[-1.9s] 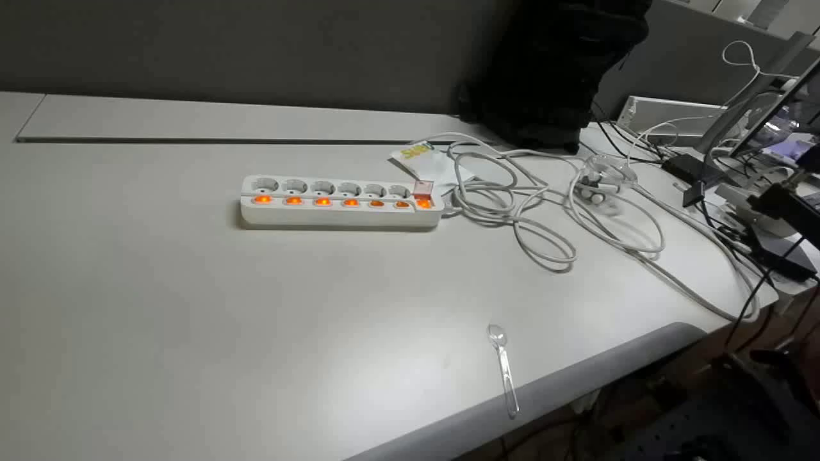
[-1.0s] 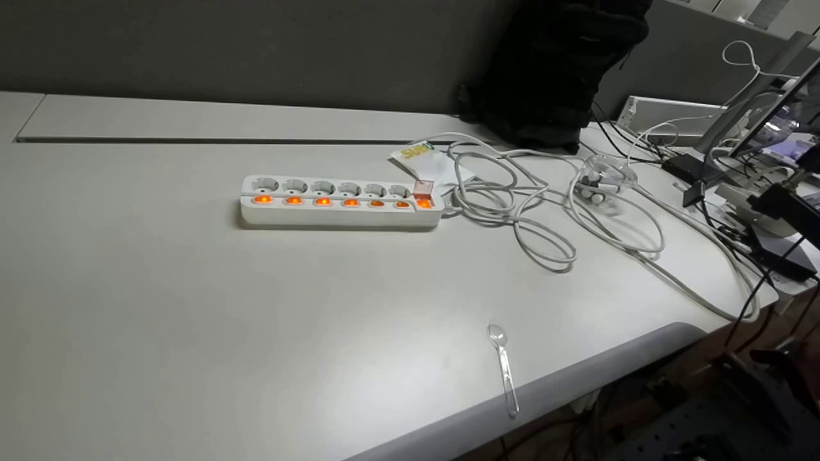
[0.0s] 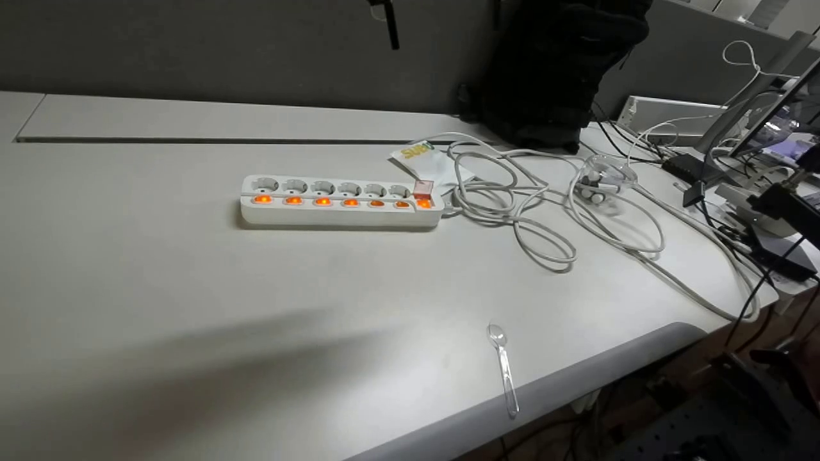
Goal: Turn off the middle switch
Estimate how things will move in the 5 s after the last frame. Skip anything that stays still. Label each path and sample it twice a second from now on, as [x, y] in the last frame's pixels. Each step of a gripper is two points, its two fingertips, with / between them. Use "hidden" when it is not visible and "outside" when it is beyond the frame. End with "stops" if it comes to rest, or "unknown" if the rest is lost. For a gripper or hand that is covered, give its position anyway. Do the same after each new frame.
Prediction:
gripper: [487, 28]/[398, 44] [413, 97]/[375, 93] [395, 137]/[394, 137] [397, 144]/[396, 144] [404, 168]/[404, 168] [391, 177]/[390, 177] [373, 184]/[373, 184] [357, 200]/[356, 200] stops

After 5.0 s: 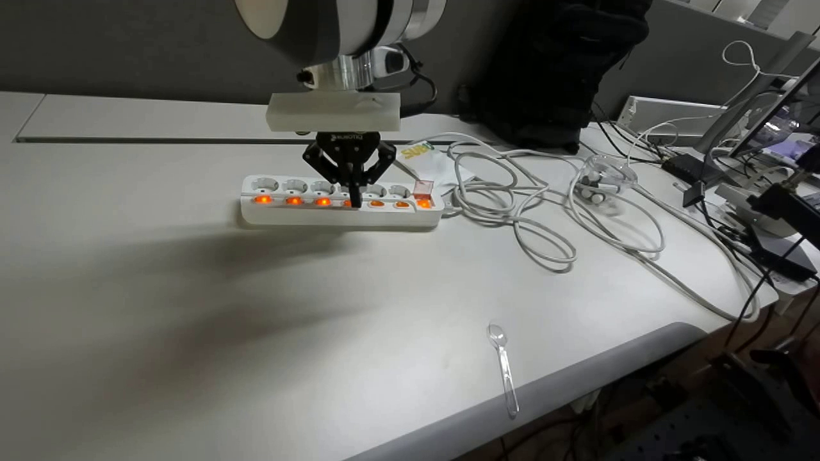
white power strip with orange switches: [341, 202] [341, 202] [341, 202] [341, 202] [341, 202] [357, 224] [364, 230] stops
gripper: [356, 205]/[356, 205] [353, 202]/[352, 202] [352, 203]/[352, 203] [346, 204]/[345, 204] [344, 205]/[344, 205] [371, 227]/[370, 227] [373, 228]/[373, 228] [370, 180]/[369, 180] [388, 192]/[388, 192] [415, 199]/[414, 199] [411, 202]/[410, 202]

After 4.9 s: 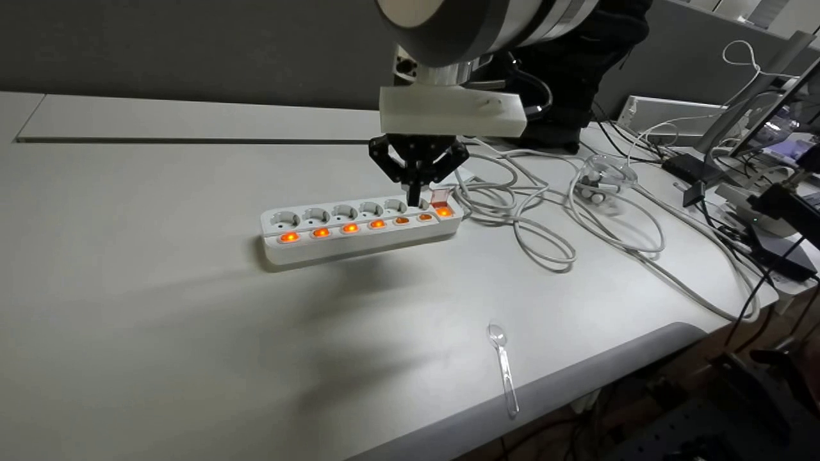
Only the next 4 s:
gripper: [412, 202]/[411, 202] [393, 204]/[392, 204] [381, 216]/[380, 216] [381, 220]/[381, 220] stops

